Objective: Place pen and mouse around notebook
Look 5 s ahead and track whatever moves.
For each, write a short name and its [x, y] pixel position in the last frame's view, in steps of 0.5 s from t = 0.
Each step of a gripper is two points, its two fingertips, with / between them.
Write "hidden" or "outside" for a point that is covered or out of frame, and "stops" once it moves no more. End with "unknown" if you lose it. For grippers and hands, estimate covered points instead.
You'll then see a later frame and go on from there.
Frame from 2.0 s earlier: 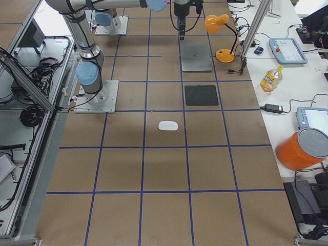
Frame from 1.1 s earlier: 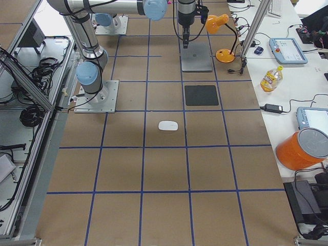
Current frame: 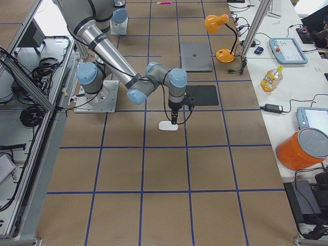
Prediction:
white computer mouse: [168, 126] [168, 126] [168, 126] [168, 126] [182, 116] [192, 108] [196, 102] [200, 96] stops
pink pen: [164, 3] [164, 3] [164, 3] [164, 3] [164, 2] [163, 4] [163, 9] [163, 15] [165, 26] [167, 40] [169, 52]
left gripper: outside outside outside [167, 5]/[167, 2] [166, 4]/[166, 1] [165, 5]/[165, 3] [165, 10]/[165, 8] [165, 16]/[164, 14] [167, 26]/[165, 25] [169, 40]/[166, 39] [171, 51]/[167, 50]
right gripper: [174, 125]/[174, 116] [172, 130]/[172, 120] [170, 135]/[170, 124] [170, 134]/[170, 124] [184, 123]/[184, 113] [195, 113]/[194, 105] [199, 107]/[199, 99] [204, 101]/[203, 93] [204, 91]/[204, 83] [202, 78]/[202, 71] [199, 66]/[199, 59]

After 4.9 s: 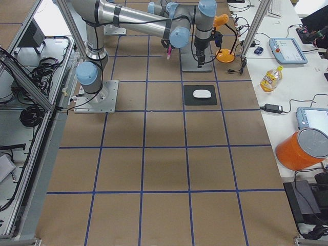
left gripper: [170, 51]/[168, 51] [173, 48]/[167, 48] [176, 45]/[166, 44] [178, 43]/[166, 42] outside outside outside outside outside outside outside
right gripper: [200, 68]/[200, 60] [193, 61]/[193, 54] [187, 54]/[187, 48] [182, 49]/[182, 44] stops

